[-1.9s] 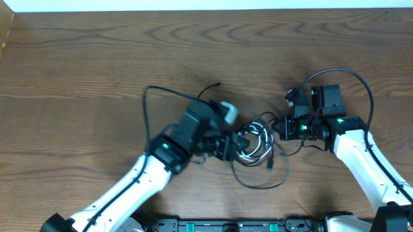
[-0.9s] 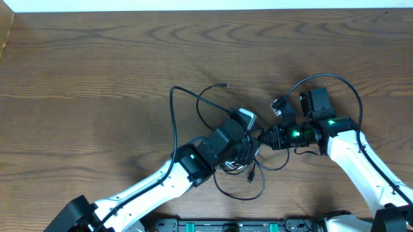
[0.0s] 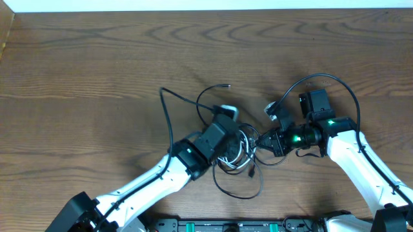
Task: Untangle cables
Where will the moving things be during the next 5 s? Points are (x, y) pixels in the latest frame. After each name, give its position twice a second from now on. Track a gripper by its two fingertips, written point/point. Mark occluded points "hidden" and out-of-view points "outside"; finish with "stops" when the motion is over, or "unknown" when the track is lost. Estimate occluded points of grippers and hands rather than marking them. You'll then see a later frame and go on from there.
black cable: (236, 149) (226, 144) (219, 141) (220, 143) (221, 145) (221, 145) (221, 145) (221, 145) (221, 145) (222, 144) (225, 140)
white cable: (237, 150) (230, 147) (223, 148) (222, 151) (224, 152) (224, 152) (224, 152) (224, 152) (224, 152) (225, 150) (228, 147)
robot's left gripper: (232, 134)/(233, 134) (222, 138)/(223, 138) (222, 139)/(223, 139) (233, 145)/(234, 145) (225, 142)/(226, 142) (227, 140)/(228, 140) (229, 138)/(231, 139) (227, 144)/(228, 144) (228, 145)/(229, 145) (223, 147)/(224, 147) (220, 148)/(222, 148)
robot's right gripper: (256, 144)/(256, 144) (249, 136)/(249, 136) (261, 125)/(262, 119) (260, 125)/(266, 120) (248, 125)/(254, 118) (242, 127)/(249, 118) (241, 127)/(248, 119) (236, 128)/(243, 120) (229, 131)/(235, 123) (234, 125)/(234, 125) (267, 113)/(267, 113)

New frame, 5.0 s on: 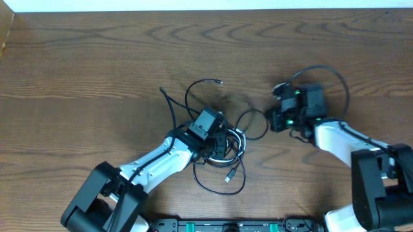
black cable: (225, 140) (224, 140) (226, 145) (229, 149) (230, 152) (230, 152) (233, 147) (234, 142) (227, 145) (222, 150) (228, 145)
white cable: (228, 147) (226, 147) (230, 152) (232, 155) (233, 157) (233, 157) (232, 153) (233, 148) (227, 150) (220, 152) (223, 146)
robot's left gripper: (220, 148)/(222, 148) (220, 148)/(221, 148) (229, 155)/(230, 155) (236, 157)/(237, 157) (236, 156)/(237, 156) (236, 156)/(237, 156) (229, 150)/(230, 150) (229, 143)/(230, 143) (230, 135)/(231, 135) (225, 121)/(226, 121) (235, 104)/(235, 103)
robot's right gripper: (267, 113)/(267, 113) (258, 112)/(266, 110) (237, 122)/(248, 115) (236, 123)/(247, 116) (234, 124)/(236, 122) (236, 126)/(238, 124) (259, 115)/(259, 115) (267, 114)/(267, 114) (260, 114)/(271, 112) (244, 126)/(253, 116) (234, 139)/(239, 124)

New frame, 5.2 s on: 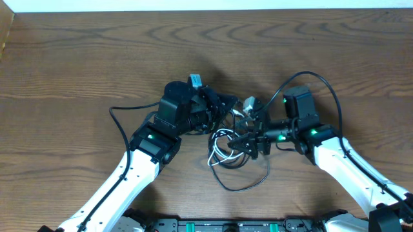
black cable: (231, 142) (232, 140) (228, 139) (228, 138) (233, 132) (238, 127) (239, 125) (238, 122) (241, 117) (234, 118) (218, 123)
white cable: (225, 143) (226, 141) (222, 139) (222, 140) (222, 141) (222, 143) (223, 142) (226, 138) (229, 130) (218, 128) (197, 132)
robot's left gripper: (236, 100)/(237, 99) (234, 93)/(234, 92) (213, 103)/(214, 102) (203, 118)/(216, 109) (203, 131)/(225, 125) (220, 137)/(242, 133) (220, 133)/(241, 126) (227, 132)/(233, 129) (233, 126)/(234, 125) (211, 113)/(212, 113) (154, 121)/(155, 120)
robot's right gripper: (229, 144)/(234, 128) (228, 135)/(228, 135) (221, 134)/(221, 134) (245, 106)/(245, 106) (295, 103)/(295, 103) (332, 114)/(332, 114) stops

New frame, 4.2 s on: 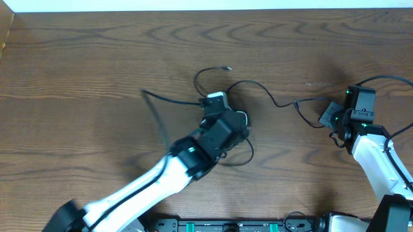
black cable: (244, 115) (228, 120) (212, 125) (196, 130) (197, 129) (197, 128) (197, 126) (196, 124) (196, 124) (197, 124) (202, 123)
white cable: (230, 126) (210, 130) (189, 133) (168, 137) (174, 139) (176, 138) (175, 135) (174, 133) stops
robot's left gripper: (232, 118)/(233, 118) (188, 114)/(189, 114) (144, 127)/(145, 127) (151, 133)/(153, 132) (175, 132)/(176, 132) (173, 124)/(174, 123) (167, 123)/(169, 123) stops
robot's right gripper: (332, 114)/(332, 114) (332, 114)/(332, 114) (329, 112)/(336, 116) (312, 103)/(334, 115) (277, 104)/(301, 103) (254, 115)/(274, 108) (231, 124)/(249, 117) (201, 131)/(219, 124) (193, 125)/(209, 122) (195, 128)/(206, 127) (208, 131)/(208, 131)

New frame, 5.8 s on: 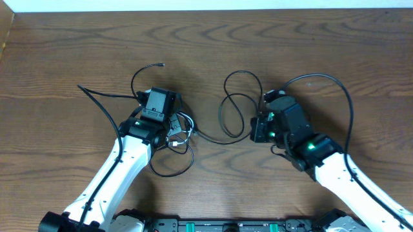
white cable: (179, 130) (172, 131) stops
robot's right gripper: (254, 121)/(254, 121) (290, 125)/(297, 127) (279, 117)/(309, 117) (276, 120)/(298, 114) (261, 132)/(277, 126) (268, 117)/(290, 103) (273, 120)/(288, 111) (259, 125)/(269, 122) (262, 116)/(274, 117) (287, 110)/(309, 124) (297, 122)/(307, 138)

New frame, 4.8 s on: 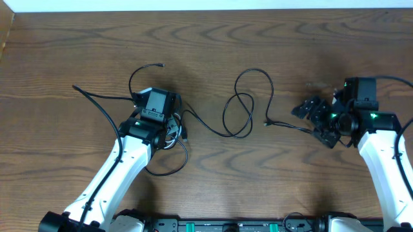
robot's right gripper: (295, 111)/(312, 133) (301, 126)/(301, 126) (275, 118)/(275, 118) (268, 109)/(268, 109) (283, 138)/(283, 138) (275, 144)/(275, 144) (281, 128)/(281, 128) (287, 147)/(287, 147) (255, 126)/(263, 131) (235, 118)/(257, 122) (250, 113)/(250, 113)

